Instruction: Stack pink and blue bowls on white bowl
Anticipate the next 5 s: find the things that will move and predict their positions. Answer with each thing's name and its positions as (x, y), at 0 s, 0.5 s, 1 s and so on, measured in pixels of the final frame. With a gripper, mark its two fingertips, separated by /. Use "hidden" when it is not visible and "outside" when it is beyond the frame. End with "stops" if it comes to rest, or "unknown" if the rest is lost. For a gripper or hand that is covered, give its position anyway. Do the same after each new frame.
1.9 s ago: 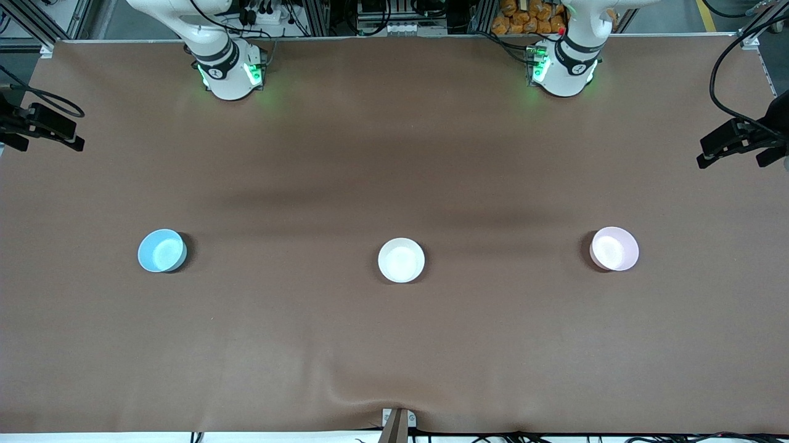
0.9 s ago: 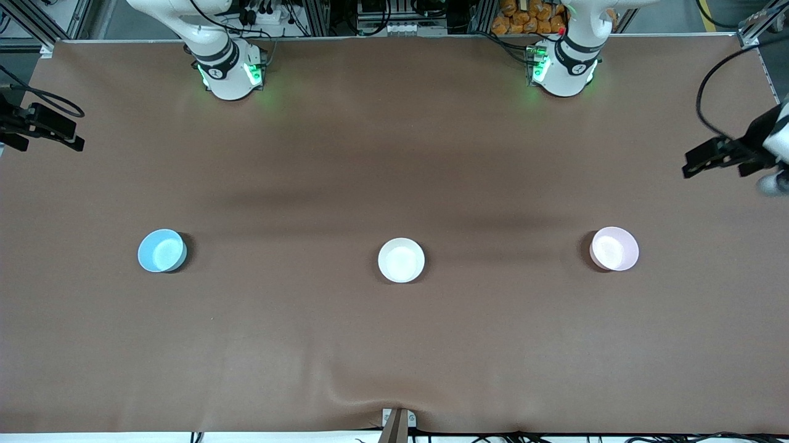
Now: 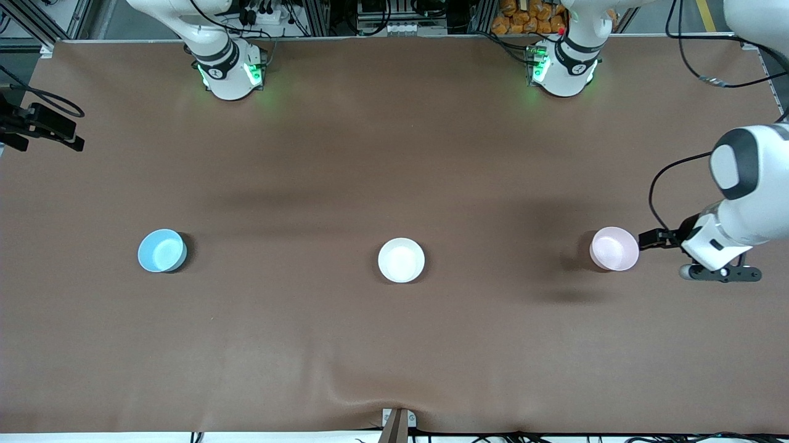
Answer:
pink bowl: (614, 249) (614, 249) (614, 249) (613, 252) (613, 255) (561, 258) (508, 261) (441, 254) (403, 255) stops
robot's left gripper: (643, 247)/(683, 248) (629, 253)/(665, 255) (631, 253)/(653, 255) (633, 254)/(645, 256) (634, 259)/(635, 259) (603, 263)/(605, 263) (536, 264)/(537, 264) (456, 251)/(457, 250) (423, 250)/(424, 249) stops
robot's right gripper: (29, 146)/(81, 146) (29, 146)/(80, 146) (29, 146)/(80, 146) (28, 146)/(80, 146) (28, 146)/(80, 146) (27, 146)/(79, 146) (27, 146)/(78, 147) (26, 147)/(78, 147) (29, 149)/(81, 149) (30, 157)/(81, 157) (68, 185)/(116, 184)

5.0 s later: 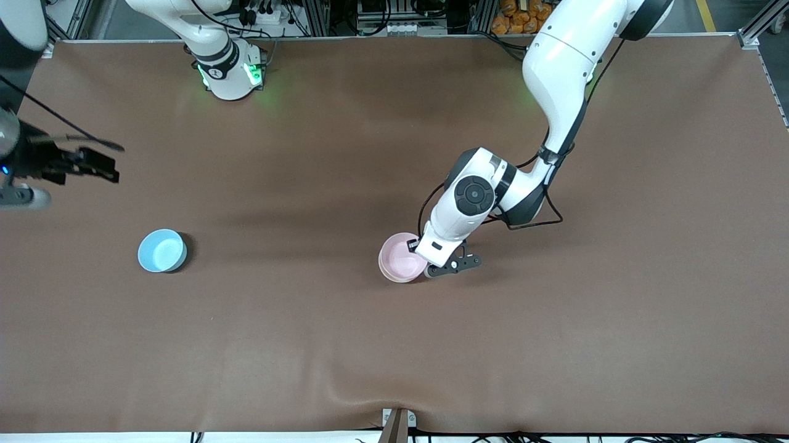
blue bowl: (162, 250) (162, 250) (162, 250) (162, 250) (162, 250) (163, 246) (162, 245) (177, 239) (224, 237) (282, 234) (331, 243)
robot's left gripper: (424, 252)/(425, 251) (423, 255)/(424, 255) (417, 257)/(428, 255) (405, 260)/(436, 253) (439, 264)/(475, 257) (504, 276)/(544, 269) (561, 270)/(604, 267) (613, 206)/(662, 202) (665, 152)/(719, 149) (694, 135)/(751, 133) (700, 139)/(756, 139)
robot's right gripper: (67, 182)/(116, 180) (69, 231)/(111, 234) (90, 252)/(125, 253) (117, 252)/(149, 252) (126, 247)/(156, 245) (140, 243)/(151, 243) (141, 246)/(142, 246) (153, 238)/(154, 238) (201, 233)/(202, 233) (263, 222)/(264, 223) (316, 230)/(317, 230)

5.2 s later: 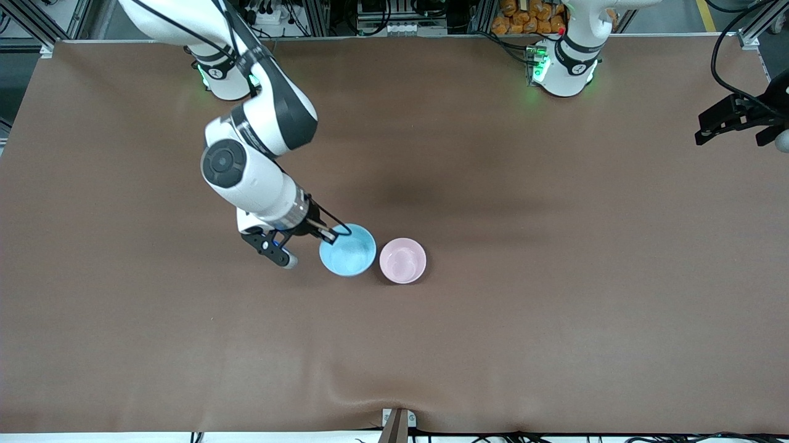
blue bowl: (348, 250) (377, 261) (405, 257) stops
robot's right gripper: (329, 237)/(330, 237) (368, 250)/(369, 250) (391, 241)/(392, 242) (390, 242)/(391, 242) (391, 242)/(391, 243) (384, 238)/(398, 253) (317, 246)/(342, 270) (230, 242)/(261, 257) (141, 211)/(179, 214) (94, 177)/(138, 175) (66, 155)/(115, 153)

